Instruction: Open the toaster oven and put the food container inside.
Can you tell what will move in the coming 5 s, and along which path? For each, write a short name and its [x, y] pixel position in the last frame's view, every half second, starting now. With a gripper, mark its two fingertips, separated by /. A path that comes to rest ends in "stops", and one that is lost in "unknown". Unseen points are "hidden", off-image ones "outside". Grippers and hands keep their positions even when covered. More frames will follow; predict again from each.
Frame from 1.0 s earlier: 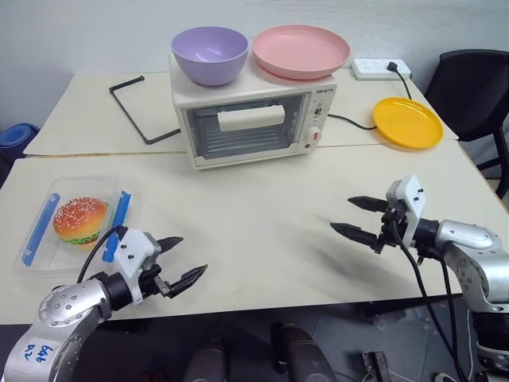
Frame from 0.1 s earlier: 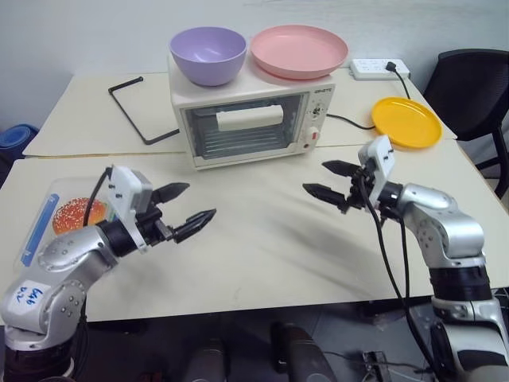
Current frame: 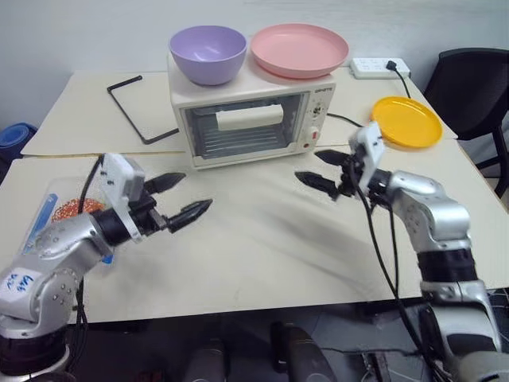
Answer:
toaster oven glass door: [247, 129] [247, 129] [248, 149] [251, 163] [253, 181] [254, 189] stops
clear food container with burger: [76, 225] [76, 225] [76, 225] [76, 225] [76, 225] [76, 225] [76, 225] [76, 225] [79, 225] [93, 215] [142, 194]
left gripper: [186, 174]/[213, 200] [170, 146]/[199, 176] [153, 118]/[186, 147] [193, 139]/[198, 150] [213, 190]/[216, 193] [220, 199]/[222, 201] [127, 183]/[152, 185] [50, 230]/[63, 223] [50, 246]/[56, 247] [61, 236]/[68, 240] [102, 201]/[107, 209]
right gripper: [314, 153]/[294, 173] [285, 118]/[265, 138] [280, 149]/[261, 174] [280, 168]/[262, 194] [306, 192]/[293, 222] [312, 177]/[301, 214] [300, 175]/[297, 214] [282, 179]/[287, 223] [277, 184]/[279, 227] [285, 184]/[284, 226] [306, 185]/[300, 223]

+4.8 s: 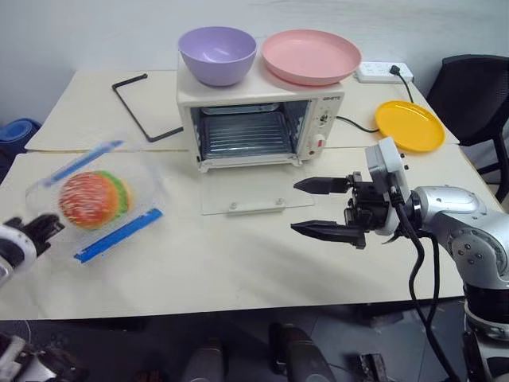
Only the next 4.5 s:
toaster oven glass door: [254, 189] [254, 189] [254, 189] [254, 189] [254, 189] [254, 189] [254, 189] [254, 189] [254, 178] [251, 132]
clear food container with burger: [99, 202] [208, 181] [254, 174] [254, 176] [254, 172] [256, 154] [249, 134] [245, 124] stops
left gripper: [57, 216]/[64, 226] [168, 178]/[171, 185] [220, 158]/[222, 163] [204, 144]/[206, 149] [206, 163]/[208, 167] [235, 187]/[238, 190] [215, 156]/[217, 161] [173, 145]/[183, 163] [130, 154]/[151, 189] [127, 148]/[150, 183]
right gripper: [293, 185]/[290, 225] [325, 184]/[314, 220] [342, 184]/[326, 217] [334, 192]/[321, 216] [307, 197]/[301, 210] [285, 183]/[284, 185] [286, 168]/[285, 171] [294, 185]/[293, 187] [307, 198]/[306, 201] [340, 127]/[333, 134]

